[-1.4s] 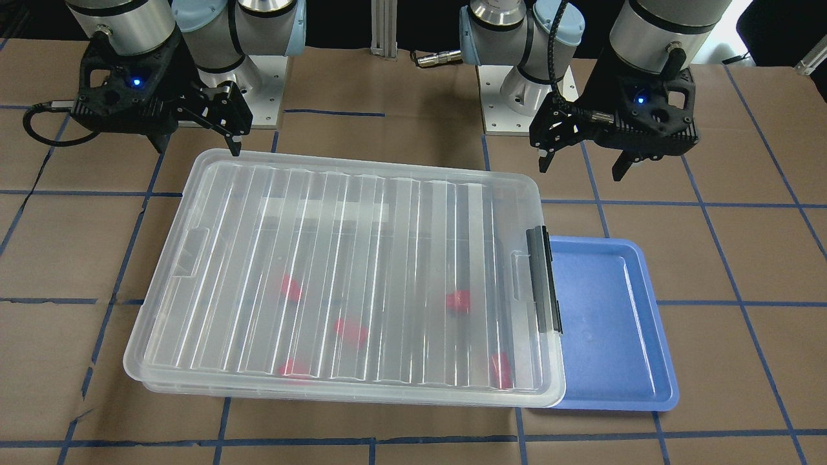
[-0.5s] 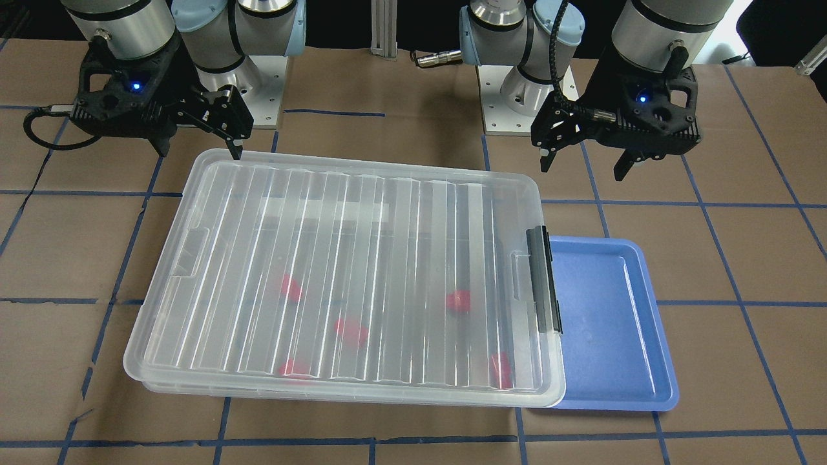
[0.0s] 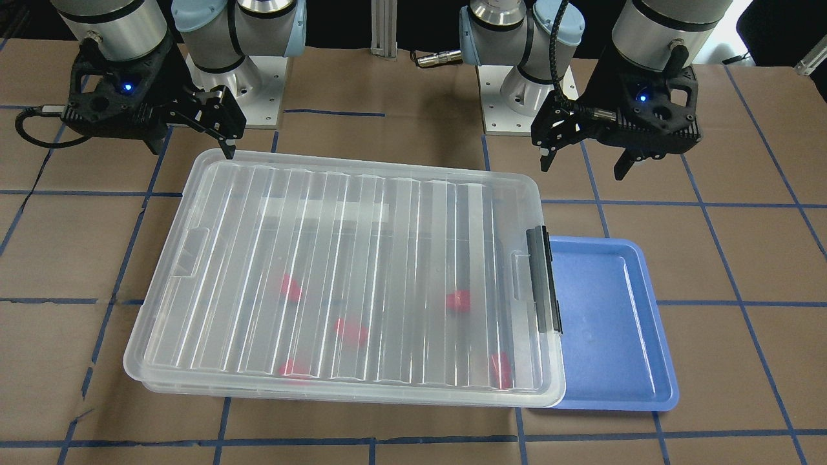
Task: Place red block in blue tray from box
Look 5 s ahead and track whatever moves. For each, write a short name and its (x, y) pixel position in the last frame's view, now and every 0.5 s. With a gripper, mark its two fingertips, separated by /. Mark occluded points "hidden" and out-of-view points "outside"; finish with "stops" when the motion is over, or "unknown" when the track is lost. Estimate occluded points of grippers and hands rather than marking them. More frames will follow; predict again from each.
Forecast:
clear ribbed plastic lid: (354, 273) (354, 273) (354, 273) (354, 273) (354, 273) (354, 273) (349, 271) (341, 269) (322, 270) (299, 270) (269, 269)
robot's right gripper: (229, 154)/(162, 149) (219, 156)/(153, 152) (174, 167)/(108, 161) (162, 194)/(105, 187) (180, 209)/(126, 205) (188, 224)/(133, 223) (182, 233)/(125, 233) (172, 233)/(113, 235) (155, 239)/(94, 242) (128, 242)/(66, 246) (102, 240)/(40, 242)

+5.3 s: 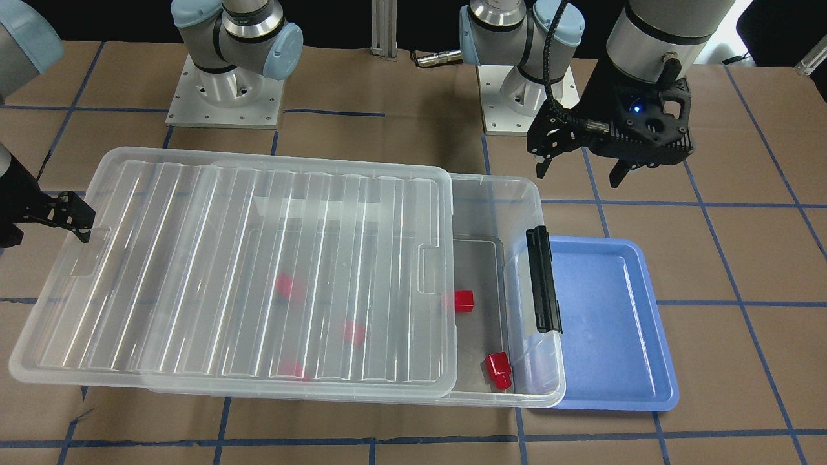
clear ribbed plastic lid: (251, 267) (234, 266) (216, 265) (199, 264) stops
robot's left gripper: (608, 183)/(542, 175) (608, 190)/(542, 174) (595, 218)/(536, 186) (576, 240)/(532, 196) (568, 250)/(532, 203) (557, 257)/(529, 207) (541, 264)/(523, 213) (498, 273)/(491, 223) (484, 287)/(478, 239) (476, 299)/(470, 256) (470, 304)/(465, 262)
robot's right gripper: (85, 237)/(23, 239) (56, 233)/outside (35, 229)/outside (19, 228)/outside (12, 214)/outside (93, 186)/(18, 179) (198, 148)/(122, 142) (230, 147)/(158, 145) (226, 155)/(156, 152) (222, 150)/(153, 147) (224, 149)/(154, 145)

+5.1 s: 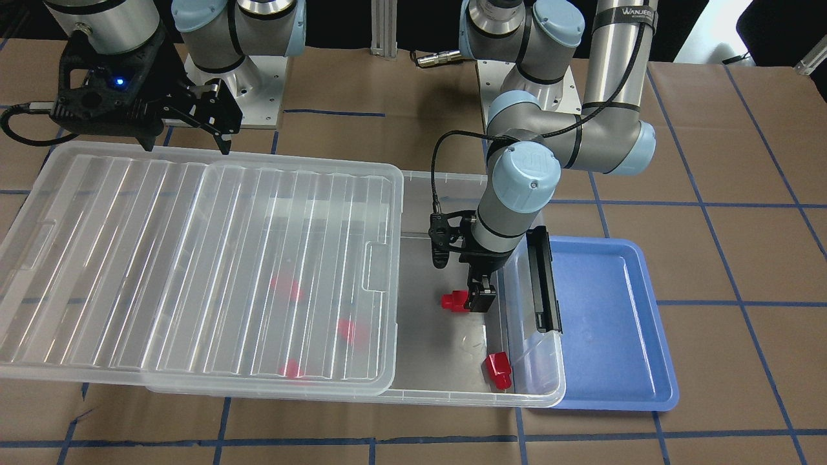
red block: (457, 301) (457, 300) (456, 299) (460, 292) (478, 271) (526, 258) (576, 245) (605, 259) (612, 301) (611, 325) (603, 327)
robot's left gripper: (469, 305)/(464, 263) (466, 312)/(461, 270) (457, 315)/(455, 279) (458, 302)/(458, 286) (476, 284)/(475, 267) (504, 246)/(501, 230) (572, 241)/(564, 225) (607, 271)/(601, 254) (617, 312)/(611, 295) (610, 343)/(604, 326) (603, 348)/(598, 331)
robot's right gripper: (224, 149)/(155, 145) (223, 150)/(154, 146) (222, 150)/(153, 146) (222, 151)/(153, 147) (189, 158)/(119, 154) (125, 168)/(54, 163) (22, 182)/outside outside outside outside (15, 217)/outside

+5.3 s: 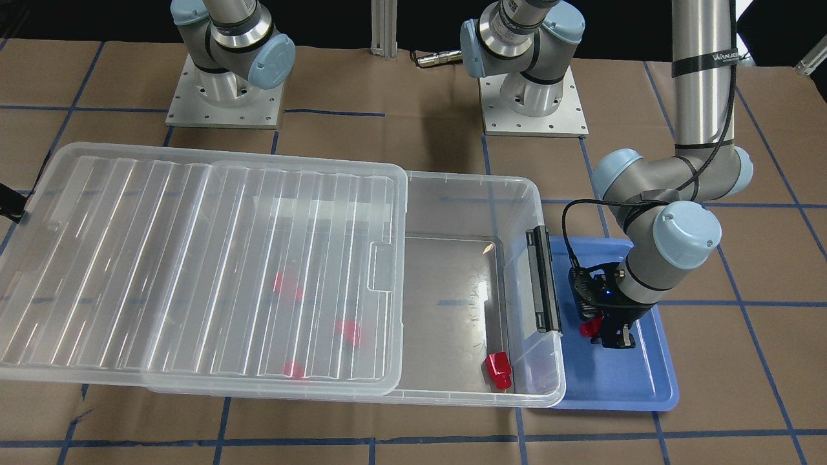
clear ribbed plastic lid: (203, 265) (224, 265) (246, 266) (260, 266) (282, 268) (302, 269) (321, 271) (338, 272) (348, 273) stops
robot's left gripper: (596, 341)/(591, 324) (585, 334)/(578, 310) (585, 335)/(573, 297) (595, 307)/(579, 267) (598, 265)/(579, 223) (586, 232)/(560, 189) (604, 211)/(555, 170) (614, 196)/(551, 171) (602, 187)/(537, 173) (595, 183)/(530, 172) (594, 183)/(529, 173)
robot's right gripper: (23, 219)/outside (45, 219)/outside (71, 217)/(18, 215) (88, 220)/(35, 219) (108, 223)/(54, 223) (124, 225)/(70, 226) (141, 227)/(88, 229) (157, 228)/(104, 231) (158, 230)/(103, 233) (133, 213)/(69, 214) (169, 174)/(100, 171)

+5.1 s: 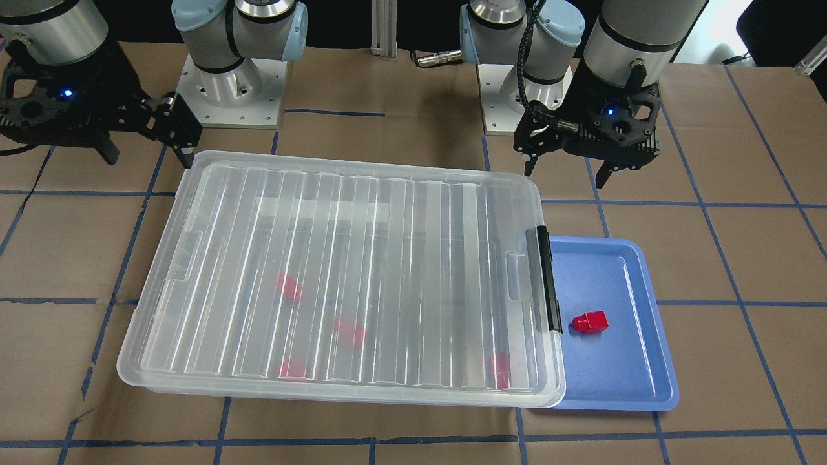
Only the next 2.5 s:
robot's right gripper: (187, 163)/(118, 159) (221, 143)/(151, 138) stops

